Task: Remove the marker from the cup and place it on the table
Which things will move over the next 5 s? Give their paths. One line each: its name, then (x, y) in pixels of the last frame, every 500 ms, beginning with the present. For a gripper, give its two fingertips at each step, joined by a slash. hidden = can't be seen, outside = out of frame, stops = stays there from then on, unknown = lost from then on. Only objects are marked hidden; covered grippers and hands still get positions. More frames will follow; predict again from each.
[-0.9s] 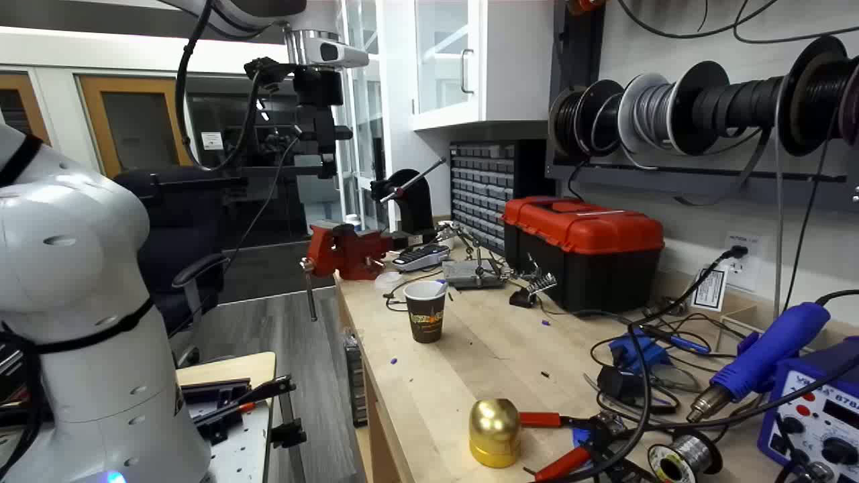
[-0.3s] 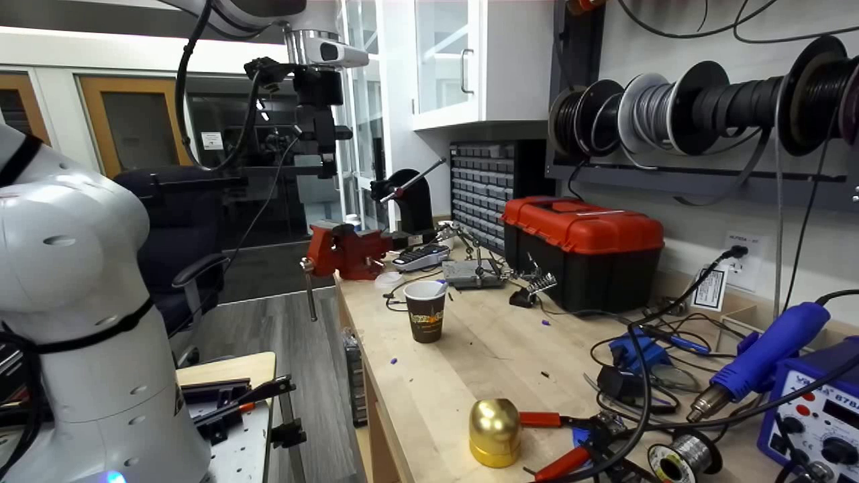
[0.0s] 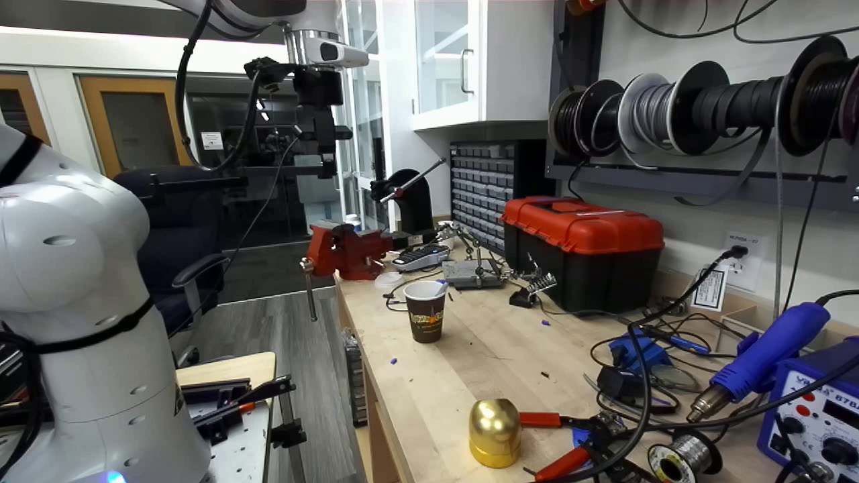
gripper: (332, 174)/(331, 169) (338, 177)/(337, 171) (363, 187)/(361, 180) (392, 207)/(386, 198) (397, 216)/(391, 207) (399, 223)/(393, 213) (420, 248)/(412, 235) (438, 276)/(426, 259) (452, 288)/(435, 270) (457, 294)/(438, 276) (453, 296)/(440, 283)

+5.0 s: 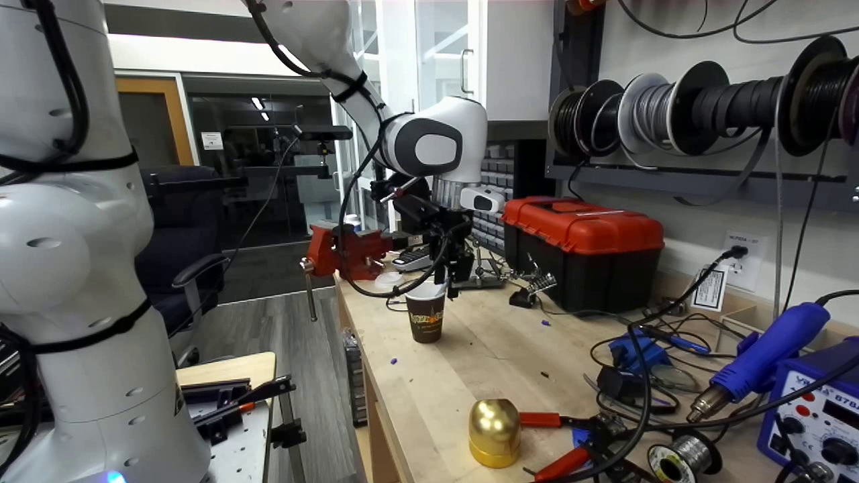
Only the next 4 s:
gray marker with black cap: (429, 310) (431, 309) (434, 291) (437, 263) (438, 244) (433, 260) (428, 308) (433, 339) (439, 370)
gripper: (453, 296)/(440, 283) (448, 292)/(444, 288) (449, 272)/(446, 269) (450, 241)/(447, 240) (455, 209)/(452, 208) (455, 231)/(453, 229) (444, 300)/(442, 297) (455, 326)/(448, 317) (479, 328)/(463, 309)

